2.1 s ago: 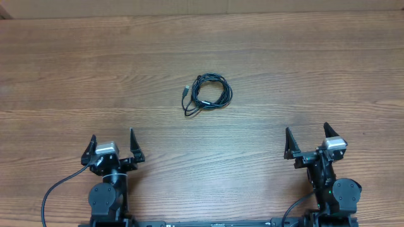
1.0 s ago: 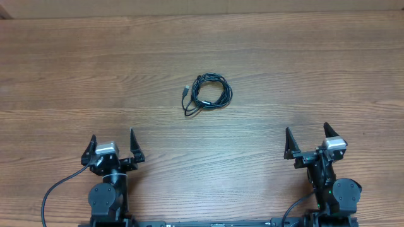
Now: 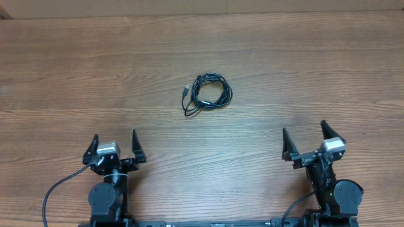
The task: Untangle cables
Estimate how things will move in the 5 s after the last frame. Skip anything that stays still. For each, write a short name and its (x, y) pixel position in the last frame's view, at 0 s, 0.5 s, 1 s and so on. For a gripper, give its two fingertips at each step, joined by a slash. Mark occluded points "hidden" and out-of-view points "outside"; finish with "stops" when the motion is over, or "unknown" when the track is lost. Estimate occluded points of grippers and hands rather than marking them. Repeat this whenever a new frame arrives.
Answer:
robot's left gripper: (99, 136)/(133, 131) (109, 131)/(143, 130) (122, 50)/(162, 55) (184, 32)/(220, 39) (187, 83)/(216, 85) (191, 94)/(216, 94) (189, 106)/(215, 95) (191, 110)/(209, 90) (186, 107)/(201, 90) (191, 109)/(192, 108) (210, 82)/(210, 81)
robot's right gripper: (286, 130)/(320, 122) (277, 133)/(310, 118) (283, 80)/(314, 65) (267, 79)/(288, 78) (271, 85)/(295, 87) (271, 88)/(296, 91) (272, 89)/(296, 92) (273, 90)/(297, 93) (273, 90)/(297, 93) (273, 91)/(298, 94) (277, 89)/(297, 92)

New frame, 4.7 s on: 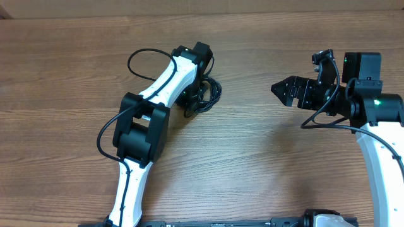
tangled black cable bundle: (203, 96) (217, 81) (230, 65) (236, 58) (231, 65) (276, 60) (263, 73) (232, 91) (213, 102) stops
robot's left gripper: (192, 107)/(193, 107) (224, 58)/(224, 58) (242, 54)/(243, 54) (241, 61)/(242, 61) (238, 69)/(238, 69) (178, 51)/(178, 51) (172, 49)/(191, 55) (166, 51)/(198, 62) (146, 52)/(182, 56) (128, 59)/(166, 59) (125, 66)/(163, 67)
robot's right gripper: (273, 91)/(298, 94) (280, 85)/(296, 86) (269, 57)/(286, 55) (218, 70)/(236, 61) (226, 65)/(226, 65) (294, 53)/(294, 53) (269, 62)/(269, 62) (254, 66)/(284, 68) (198, 81)/(223, 89) (199, 78)/(216, 90) (205, 73)/(222, 85)

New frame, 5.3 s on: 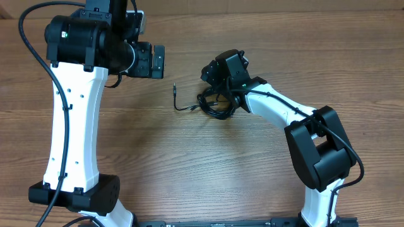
tangled black cable bundle: (213, 102) (213, 102) (212, 102) (210, 103) (206, 98) (212, 70) (231, 66) (229, 66) (214, 68) (198, 71) (189, 71)
robot's left gripper: (125, 66)/(162, 67) (124, 66)/(162, 67) (124, 66)/(162, 67) (124, 68)/(162, 69) (124, 68)/(162, 70) (144, 52)/(178, 58) (197, 69)/(209, 80) (224, 68)/(226, 82) (230, 56)/(230, 57) (186, 54)/(186, 54) (160, 50)/(161, 50)
robot's right gripper: (206, 72)/(223, 85) (204, 73)/(221, 85) (198, 73)/(215, 85) (195, 78)/(211, 88) (204, 91)/(204, 91) (217, 68)/(217, 68) (239, 55)/(239, 55) (244, 54)/(244, 54) (242, 56)/(242, 56) (248, 54)/(248, 54) (225, 48)/(257, 47)

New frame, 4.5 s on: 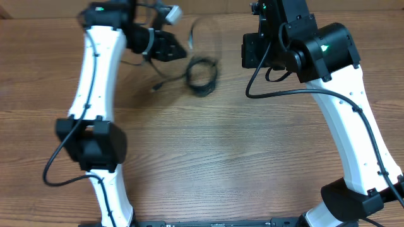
tangled black cable bundle: (198, 71) (189, 71) (181, 71) (181, 71) (181, 71) (181, 72) (181, 72) (181, 72) (181, 72) (189, 70) (202, 67)
robot's left gripper: (186, 54)/(186, 54) (160, 50)/(161, 50) (93, 43)/(131, 44) (82, 67)/(123, 65) (82, 67)/(123, 65) (82, 67)/(123, 65) (82, 67)/(123, 65) (82, 67)/(123, 65) (82, 67)/(123, 65) (83, 69)/(124, 67) (89, 68)/(128, 67)
robot's right gripper: (248, 54)/(248, 54) (225, 48)/(257, 47) (166, 70)/(193, 69) (166, 34)/(192, 40) (181, 52)/(203, 56) (194, 66)/(194, 66) (164, 71)/(182, 70) (154, 77)/(172, 75) (153, 42)/(153, 42) (155, 79)/(155, 79) (199, 85)/(199, 85)

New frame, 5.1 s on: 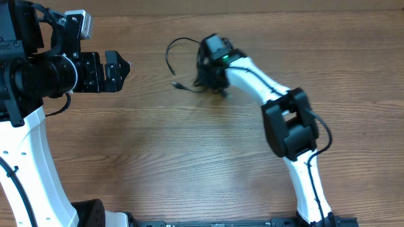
tangled black cable bundle: (205, 67) (211, 64) (213, 63) (213, 63) (211, 60) (208, 56) (209, 54) stops
robot's left gripper: (89, 68)/(128, 67) (89, 68)/(129, 68) (89, 68)/(129, 68) (89, 67)/(129, 68) (90, 67)/(129, 68) (90, 67)/(129, 68) (105, 64)/(140, 66) (115, 64)/(140, 66) (117, 65)/(138, 66) (117, 65)/(138, 66) (122, 65)/(144, 67)
robot's right gripper: (210, 83)/(210, 83) (197, 71)/(216, 74) (205, 60)/(220, 81) (217, 60)/(220, 76) (220, 65)/(221, 72) (201, 57)/(201, 57) (206, 30)/(216, 36) (191, 37)/(210, 52) (183, 64)/(199, 75) (199, 56)/(205, 73) (207, 55)/(209, 65)

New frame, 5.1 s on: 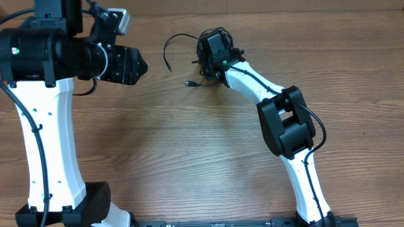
tangled black cable bundle: (210, 52) (211, 50) (209, 56) (226, 64) (243, 72) (250, 72) (255, 73) (257, 74) (258, 74) (206, 67) (195, 63)
robot's left gripper: (126, 65)/(148, 68) (133, 66)/(155, 70) (127, 66)/(152, 70) (121, 60)/(152, 66) (151, 52)/(177, 64) (221, 57)/(229, 73) (245, 51)/(244, 66) (262, 60)/(258, 72) (260, 73)/(260, 73) (195, 62)/(195, 62) (203, 61)/(203, 61)
robot's right gripper: (207, 56)/(210, 66) (208, 59)/(209, 60) (215, 61)/(215, 61) (239, 44)/(239, 44) (254, 50)/(254, 50) (261, 50)/(261, 50) (269, 54)/(269, 54) (270, 53)/(270, 53) (277, 51)/(277, 51) (339, 41)/(339, 41) (259, 45)/(292, 50)

